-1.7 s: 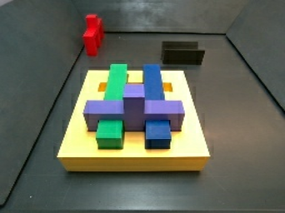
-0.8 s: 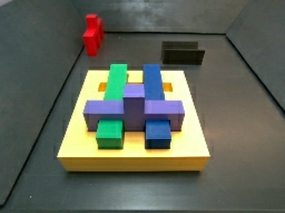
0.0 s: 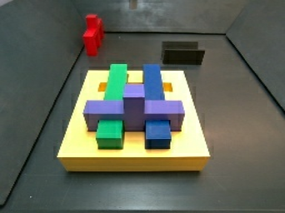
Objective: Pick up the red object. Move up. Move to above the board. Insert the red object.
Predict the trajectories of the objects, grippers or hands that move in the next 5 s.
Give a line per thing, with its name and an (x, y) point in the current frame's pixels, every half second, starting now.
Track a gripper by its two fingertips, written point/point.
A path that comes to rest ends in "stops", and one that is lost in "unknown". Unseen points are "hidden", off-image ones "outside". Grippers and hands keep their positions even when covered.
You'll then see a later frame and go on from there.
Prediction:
red three-pronged block: (93, 35) (93, 35) (93, 35) (93, 35) (93, 35) (93, 35) (95, 34) (94, 34) (95, 33) (94, 24) (92, 11)
robot gripper: (133, 9)/(134, 0) (118, 14)/(120, 5) (103, 19)/(107, 9) (89, 24)/(93, 13) (90, 28)/(94, 17) (91, 29)/(94, 21) (92, 26)/(94, 22) (92, 26)/(94, 22) (93, 25)/(94, 21) (93, 24)/(94, 20) outside

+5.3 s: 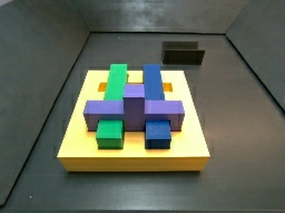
red three-pronged block: hidden hidden hidden (186, 1) (186, 0) (164, 1) (140, 13) (132, 32) (132, 47) (135, 53) (133, 55)
robot gripper: outside outside outside outside outside outside (146, 6)/(121, 7) (143, 20)/(118, 22) (142, 37)/(120, 39) (145, 44)/(123, 45) (143, 46)/(122, 47)

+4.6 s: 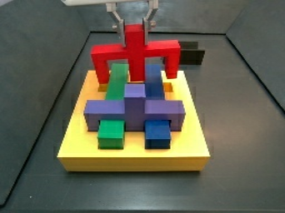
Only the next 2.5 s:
red three-pronged block: (136, 55) (133, 55) (131, 57) (134, 63) (134, 68) (134, 74)
robot gripper: (146, 45)/(124, 47) (143, 46)/(121, 47) (141, 48)/(119, 49) (144, 54)/(123, 55) (144, 60)/(123, 61) (144, 67)/(124, 68)

